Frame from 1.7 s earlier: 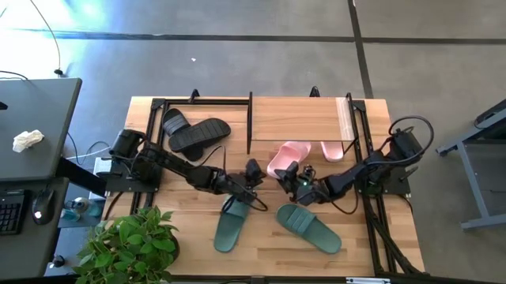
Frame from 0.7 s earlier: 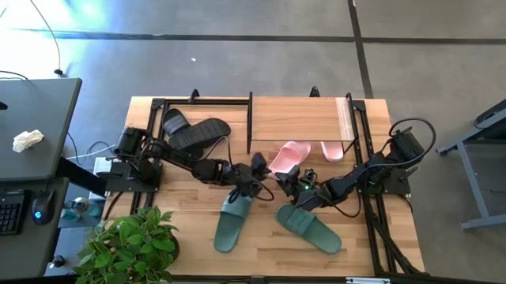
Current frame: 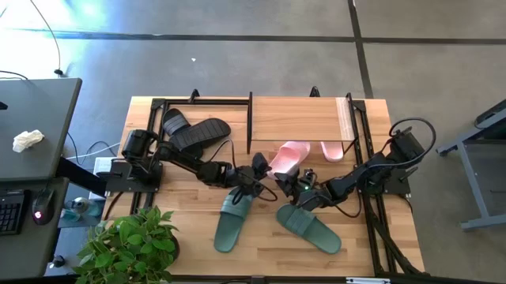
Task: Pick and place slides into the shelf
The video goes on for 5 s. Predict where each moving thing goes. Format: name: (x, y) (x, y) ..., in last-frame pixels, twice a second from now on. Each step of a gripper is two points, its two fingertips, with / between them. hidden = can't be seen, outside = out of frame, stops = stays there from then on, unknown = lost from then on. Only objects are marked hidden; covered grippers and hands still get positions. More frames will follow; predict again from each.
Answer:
pink slide sandal: (290, 156) (291, 157) (292, 156) (297, 150) (301, 144) (303, 140) (304, 136) (308, 136) stops
robot's left gripper: (272, 169)/(269, 174) (273, 173)/(272, 174) (274, 175)/(273, 176) (282, 163)/(282, 164) (290, 164)/(290, 164) (292, 157)/(291, 158) (301, 154)/(301, 155) (306, 154)/(305, 155) (310, 158)/(307, 164) (308, 159)/(304, 169) (300, 178)/(295, 188)
robot's right gripper: (275, 174)/(275, 180) (274, 177)/(275, 182) (271, 197)/(271, 199) (290, 209)/(290, 209) (290, 182)/(290, 182) (300, 162)/(300, 162) (301, 162)/(301, 162) (300, 164)/(300, 164) (299, 167)/(299, 167) (299, 168)/(299, 168) (303, 172)/(303, 172)

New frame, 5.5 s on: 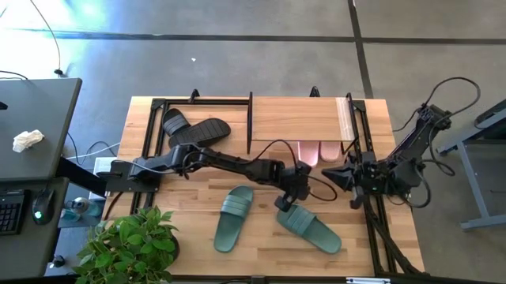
robot's left gripper: (306, 190)/(305, 193) (301, 174)/(301, 175) (305, 167)/(305, 168) (304, 163)/(304, 163) (305, 161)/(305, 161) (299, 172)/(299, 172) (296, 182)/(296, 182) (287, 201)/(287, 201) (261, 205)/(261, 205) (252, 221)/(252, 221) (261, 241)/(261, 241)
robot's right gripper: (322, 171)/(322, 171) (322, 170)/(322, 170) (322, 168)/(322, 168) (322, 167)/(322, 167) (322, 166)/(322, 166) (322, 166)/(322, 166) (322, 168)/(322, 168) (322, 177)/(322, 177) (320, 198)/(320, 198) (317, 215)/(317, 215) (323, 230)/(323, 230)

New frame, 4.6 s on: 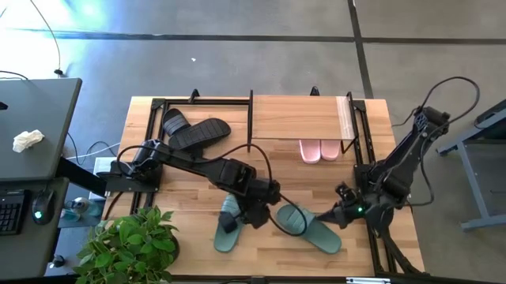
green slide sandal: (308, 228) (308, 228) (308, 228) (308, 228) (306, 225) (305, 217) (308, 199) (311, 177) (314, 155) (311, 143) (299, 147)
robot's left gripper: (258, 228)/(258, 228) (258, 239)/(258, 239) (257, 208)/(257, 208) (253, 210)/(253, 210) (253, 209)/(253, 209) (254, 207)/(254, 207) (258, 198)/(258, 198) (261, 161)/(261, 161) (260, 148)/(260, 148) (257, 127)/(256, 128) (257, 125)/(256, 133)
robot's right gripper: (318, 219)/(318, 219) (323, 231)/(323, 231) (320, 230)/(320, 230) (310, 229)/(313, 229) (300, 224)/(305, 224) (299, 214)/(300, 214) (297, 206)/(297, 206) (311, 181)/(311, 181) (307, 156)/(307, 156) (305, 140)/(305, 140) (293, 142)/(293, 142)

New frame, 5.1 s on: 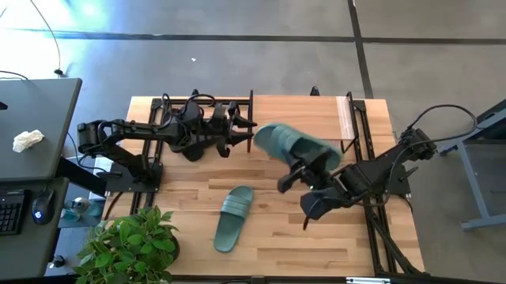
green slide sandal: (296, 148) (287, 119) (275, 101) (269, 97) (270, 103) (268, 105) (269, 105) (268, 105) (268, 112) (268, 118) (268, 118)
robot's left gripper: (257, 127)/(255, 136) (248, 113)/(245, 123) (242, 92)/(240, 101) (242, 92)/(240, 100) (242, 89)/(240, 97) (241, 86)/(240, 91) (241, 87)/(241, 88) (241, 89)/(241, 90) (242, 95)/(242, 96) stops
robot's right gripper: (284, 149)/(284, 149) (270, 136)/(270, 136) (261, 82)/(261, 82) (267, 99)/(267, 99) (262, 107)/(262, 107) (260, 109)/(260, 109) (260, 114)/(263, 112) (309, 123)/(319, 118) (307, 167)/(310, 163) (270, 188)/(274, 182) (306, 153)/(311, 150)

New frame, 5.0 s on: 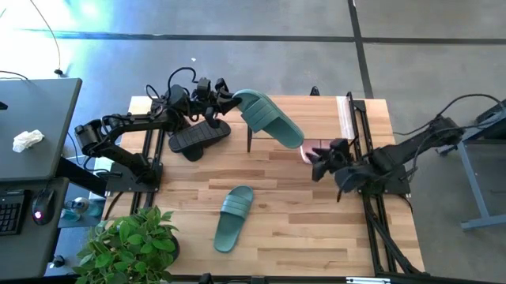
robot's right gripper: (306, 153)/(311, 150) (299, 146)/(304, 142) (303, 142)/(306, 137) (295, 149)/(299, 142) (298, 143)/(304, 137) (294, 145)/(299, 139) (295, 145)/(300, 138) (294, 148)/(297, 142) (287, 151)/(291, 145) (290, 150)/(295, 145) (290, 145)/(292, 143)

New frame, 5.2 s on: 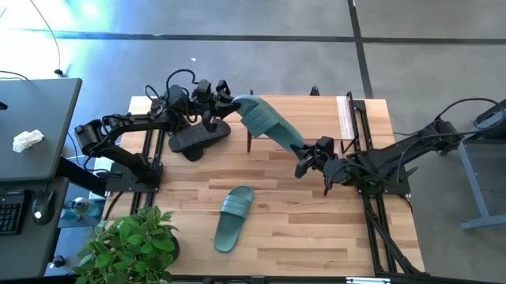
green slide sandal: (268, 123) (274, 131) (275, 173) (272, 194) (267, 180) (261, 187) (253, 213) (268, 188) (247, 165) (292, 80) (296, 99)
green slide sandal: (233, 219) (233, 219) (233, 219) (233, 219) (233, 219) (232, 220) (213, 247) (208, 253) stops
robot's left gripper: (242, 102)/(241, 105) (235, 93)/(231, 104) (229, 90)/(225, 103) (229, 94)/(225, 105) (230, 95)/(225, 106) (230, 99)/(225, 110) (230, 99)/(225, 110) (230, 104)/(224, 114) (230, 104)/(224, 114) (230, 101)/(225, 112) (230, 100)/(225, 111)
robot's right gripper: (292, 144)/(294, 143) (299, 149)/(301, 148) (298, 196)/(299, 196) (288, 225)/(288, 225) (273, 205)/(273, 205) (270, 212)/(271, 213) (268, 240)/(269, 240) (279, 222)/(280, 221) (268, 204)/(269, 203) (305, 115)/(306, 114) (324, 102)/(324, 102)

